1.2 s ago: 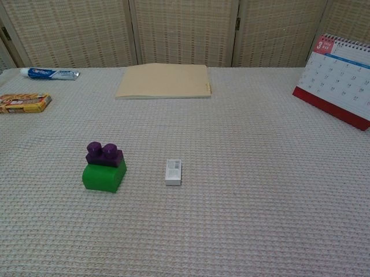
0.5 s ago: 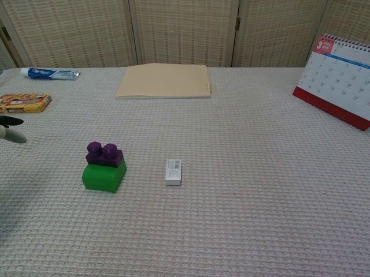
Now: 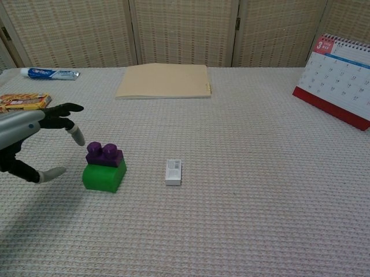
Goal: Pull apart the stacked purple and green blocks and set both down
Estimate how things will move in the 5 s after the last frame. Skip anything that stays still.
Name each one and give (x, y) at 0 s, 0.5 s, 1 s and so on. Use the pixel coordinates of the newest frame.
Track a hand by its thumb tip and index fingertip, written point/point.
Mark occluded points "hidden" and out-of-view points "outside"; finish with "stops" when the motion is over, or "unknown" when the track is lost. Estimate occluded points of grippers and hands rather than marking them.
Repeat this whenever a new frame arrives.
purple toy block: (105, 155) (105, 155) (105, 155) (103, 146) (97, 118) (108, 104) (125, 100) (133, 99) (147, 102) (156, 105) (151, 97)
green toy block: (105, 173) (105, 173) (105, 173) (106, 164) (105, 139) (119, 127) (138, 124) (146, 123) (158, 127) (168, 129) (181, 128)
left robot hand: (65, 169)/(83, 145) (102, 163)/(116, 138) (105, 164)/(112, 148) (103, 154)/(110, 138) (98, 128)/(105, 109) (111, 115)/(114, 92) (129, 111)/(130, 86) (138, 111)/(138, 85) (152, 114)/(150, 89) (162, 115)/(158, 92) (156, 107)/(153, 83)
right robot hand: outside outside outside outside outside (266, 166)/(256, 111) (200, 156)/(206, 106) (179, 155)/(188, 107) (174, 148)/(183, 109) (175, 144)/(184, 113) (188, 142)/(196, 113)

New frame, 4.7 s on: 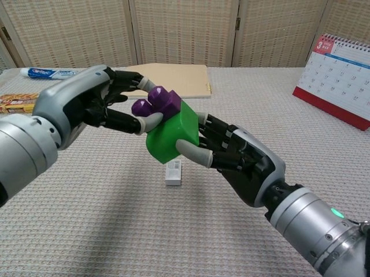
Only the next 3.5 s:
purple toy block: (157, 105) (147, 91) (122, 101) (97, 140) (106, 162) (112, 164) stops
green toy block: (171, 129) (189, 128) (222, 129) (272, 146) (290, 159) (288, 154) (297, 160) (297, 160)
left robot hand: (163, 115)/(159, 92) (152, 102)/(149, 77) (126, 111)/(126, 87) (99, 149)/(104, 131) (105, 171)/(112, 140) (81, 174)/(97, 116) (38, 170)/(64, 104) outside
right robot hand: (176, 143)/(186, 114) (195, 141)/(202, 113) (230, 144)/(229, 111) (283, 162)/(268, 124) (312, 174)/(287, 132) (317, 164)/(288, 109) outside outside

